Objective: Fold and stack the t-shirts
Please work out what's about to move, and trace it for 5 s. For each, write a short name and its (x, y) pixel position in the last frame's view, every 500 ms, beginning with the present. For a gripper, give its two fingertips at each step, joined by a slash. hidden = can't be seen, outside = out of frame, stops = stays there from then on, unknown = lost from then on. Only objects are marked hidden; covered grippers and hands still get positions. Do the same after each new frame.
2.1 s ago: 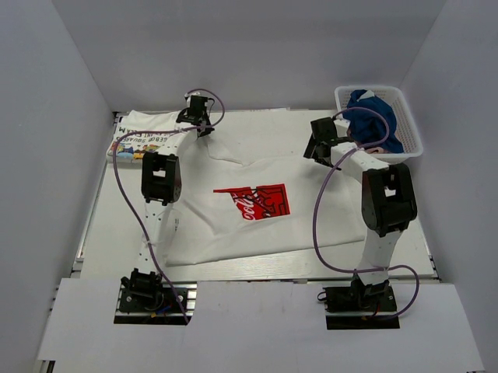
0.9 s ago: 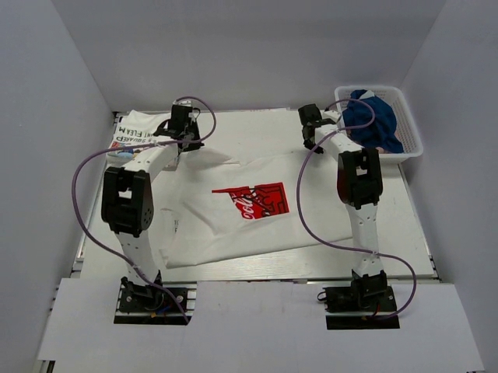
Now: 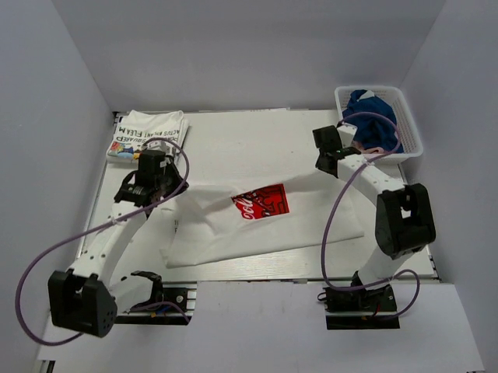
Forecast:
white t-shirt with red logo: (261, 215) (261, 219) (260, 220) (260, 220) (260, 220) (260, 220) (260, 220) (260, 220) (260, 220) (260, 220) (253, 204)
robot's left gripper: (187, 184)/(187, 184) (191, 217)/(191, 217) (183, 241)/(204, 228) (187, 217)/(207, 206) (183, 209)/(204, 196) (188, 219)/(208, 207) (187, 219)/(207, 206) (186, 219)/(206, 206) (180, 217)/(201, 204) (192, 226)/(213, 214) (216, 169)/(236, 160)
robot's right gripper: (329, 166)/(329, 166) (334, 183)/(334, 183) (331, 201)/(355, 210) (282, 197)/(303, 195) (232, 256)/(245, 236) (211, 247)/(223, 231) (218, 235)/(218, 235) (226, 244)/(227, 242) (238, 233)/(259, 217) (282, 193)/(306, 193) (280, 198)/(300, 201)

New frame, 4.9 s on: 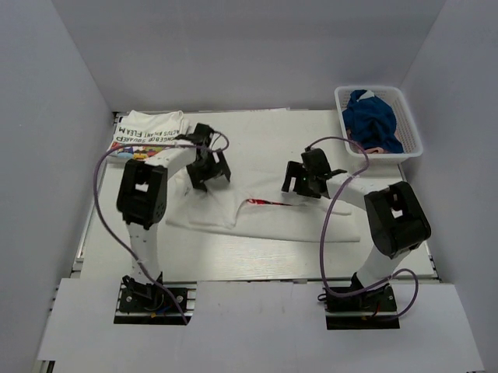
white t-shirt with red logo: (258, 207) (234, 190) (233, 189) (233, 189) (233, 189) (233, 189) (233, 189) (233, 187) (234, 173) (235, 161) (235, 158)
robot's left gripper: (207, 190)/(228, 181) (253, 132)/(265, 124) (248, 129)/(261, 120) (197, 93)/(221, 84) (181, 248)/(202, 235) (188, 259)/(197, 252) (191, 258)/(191, 258) (192, 253)/(192, 253) (200, 204)/(200, 204) (205, 167)/(205, 167) (209, 163)/(209, 163)
robot's right gripper: (282, 190)/(303, 194) (249, 257)/(267, 247) (248, 261)/(265, 247) (245, 258)/(259, 237) (244, 274)/(254, 251) (242, 273)/(253, 250) (243, 266)/(246, 258) (244, 259)/(244, 259) (244, 218)/(244, 218) (252, 177)/(252, 177) (256, 167)/(256, 167)

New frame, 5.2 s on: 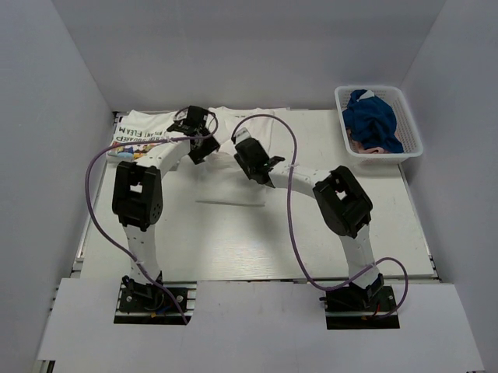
white t-shirt with red logo: (235, 158) (235, 158) (235, 158) (236, 160) (238, 169) (240, 178) (239, 176) (240, 170) (242, 163) (242, 163) (243, 169)
robot's left gripper: (203, 160)/(215, 150) (186, 174)/(206, 161) (188, 207)/(203, 200) (200, 199)/(200, 199) (202, 207)/(202, 207) (197, 179)/(197, 179) (200, 156)/(200, 156) (214, 134)/(214, 134) (213, 132)/(231, 123) (220, 120)/(238, 114) (223, 142)/(241, 136)
robot's right gripper: (252, 167)/(263, 161) (250, 166)/(272, 158) (254, 212)/(273, 204) (258, 204)/(258, 204) (259, 215)/(259, 215) (266, 200)/(266, 200) (269, 188)/(269, 188) (276, 162)/(276, 162) (274, 142)/(293, 144) (257, 138)/(273, 139) (260, 145)/(275, 149)

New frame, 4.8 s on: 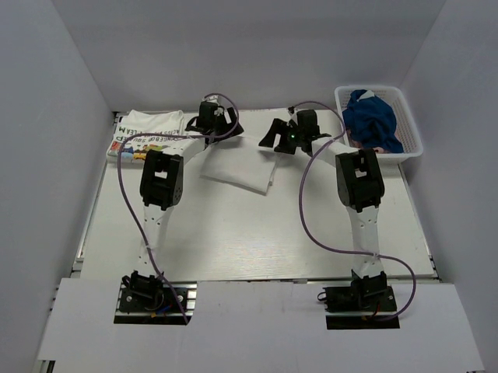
white t-shirt with red logo: (241, 163) (247, 183) (247, 185) (247, 185) (247, 185) (217, 172) (178, 148) (164, 137) (161, 135) (159, 138) (155, 138)
robot's left gripper: (225, 137)/(242, 131) (215, 161)/(234, 155) (200, 163)/(221, 157) (204, 183)/(224, 180) (223, 180)/(223, 180) (198, 152)/(198, 152) (165, 119)/(165, 119) (148, 102)/(148, 102) (134, 101)/(134, 101) (125, 119)/(125, 119) (97, 122)/(121, 122)
robot's right gripper: (260, 145)/(274, 150) (258, 158)/(273, 159) (271, 166)/(289, 163) (281, 180)/(300, 177) (294, 185)/(315, 183) (302, 183)/(324, 182) (304, 184)/(327, 183) (304, 185)/(327, 184) (301, 186)/(324, 184) (296, 176)/(319, 175) (294, 174)/(316, 173)

